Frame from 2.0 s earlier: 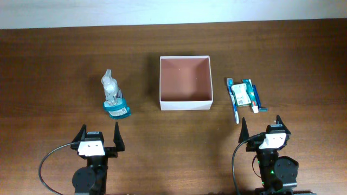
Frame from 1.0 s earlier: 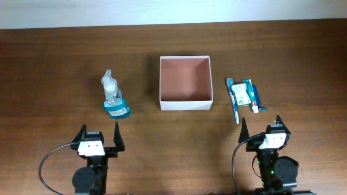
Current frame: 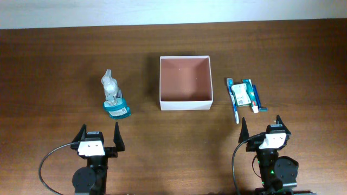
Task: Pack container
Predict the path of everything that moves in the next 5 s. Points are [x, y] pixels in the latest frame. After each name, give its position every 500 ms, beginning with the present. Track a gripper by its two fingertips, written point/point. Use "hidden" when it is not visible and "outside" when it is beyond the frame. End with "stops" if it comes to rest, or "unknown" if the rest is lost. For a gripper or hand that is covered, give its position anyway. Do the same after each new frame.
robot's left gripper: [86, 125]/[116, 123] [86, 125]/[116, 123] [86, 125]/[116, 123] [86, 125]/[116, 123] [82, 122]/[113, 120] [58, 85]/[99, 86] [66, 20]/[103, 28] [89, 50]/[110, 54] [99, 71]/[121, 74] [95, 78]/[116, 80] [102, 78]/[115, 79]

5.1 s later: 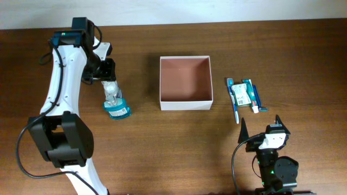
clear pump soap bottle: [112, 88] [112, 88] [112, 88] [112, 88] [112, 88] [111, 87] [110, 81] [111, 72] [129, 63] [158, 53] [179, 65]
white box with pink interior: [186, 83] [186, 83] [186, 83] [186, 83] [186, 83] [186, 83] [186, 83] [186, 83] [186, 83] [186, 81] [184, 75]
robot's left gripper: [102, 79]/[115, 79] [102, 82]/[116, 82] [97, 80]/[123, 80] [100, 80]/[122, 80] [106, 84]/[118, 84] [104, 77]/[113, 77] [106, 78]/[115, 78] [100, 55]/[110, 56] [120, 44]/[130, 44] [154, 26]/[164, 27] [168, 32]/[176, 33]

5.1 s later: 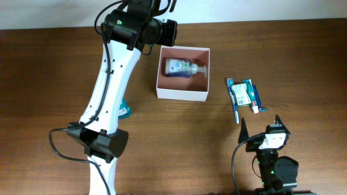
teal mouthwash bottle: [116, 107] [116, 107] [116, 107] [116, 107] [116, 107] [116, 107] [116, 107] [116, 107] [116, 107] [118, 102] [130, 79]
robot's left gripper: [167, 31]/[175, 33] [123, 57]/[134, 58] [96, 56]/[112, 54] [77, 62]/[97, 60] [88, 91]/[109, 88] [101, 88]/[120, 87] [102, 99]/[119, 97] [104, 99]/[120, 97] [106, 101]/[118, 99] [108, 101]/[116, 99] [121, 69]/[130, 69]

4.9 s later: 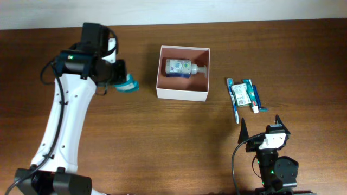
teal mouthwash bottle: [124, 81] [153, 68] [172, 72] [168, 79] [165, 81] [168, 81] [168, 81] [168, 81] [168, 81] [170, 81] [173, 82]
robot's left gripper: [113, 77]/[122, 76] [142, 56]/[151, 57] [163, 57]/[172, 59] [161, 65]/[169, 68] [160, 71]/[168, 73] [157, 70]/[169, 73] [143, 36]/[146, 36] [139, 62]/[139, 62] [148, 76]/[148, 76] [153, 83]/[153, 83] [160, 88]/[160, 88]

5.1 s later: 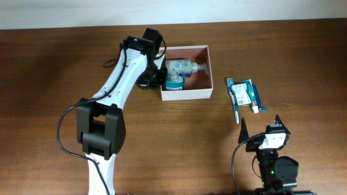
robot's left gripper: [159, 88]/[159, 88] [90, 73]/[112, 67] [86, 74]/[111, 66] stops
robot's right gripper: [243, 119]/[272, 117] [243, 119]/[272, 117] [243, 119]/[273, 116] [262, 97]/[297, 97] [253, 53]/[286, 50] [240, 70]/[259, 66] [239, 88]/[255, 85] [234, 94]/[249, 91] [231, 94]/[244, 91] stops

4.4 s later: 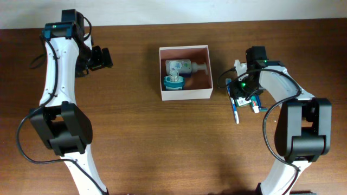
green and white soap packet: [241, 95] [242, 95] [242, 95] [238, 80] [230, 54] [198, 68] [192, 79] [193, 83] stops
robot's right gripper: [231, 96]/[243, 93] [231, 96]/[245, 94] [234, 99]/[245, 97] [239, 98]/[243, 97] [232, 51]/[235, 50] [186, 68]/[189, 67] [188, 82]/[190, 81] [186, 82]/[193, 80] [207, 69]/[219, 67] [258, 79]/[271, 80] [255, 95]/[262, 95]

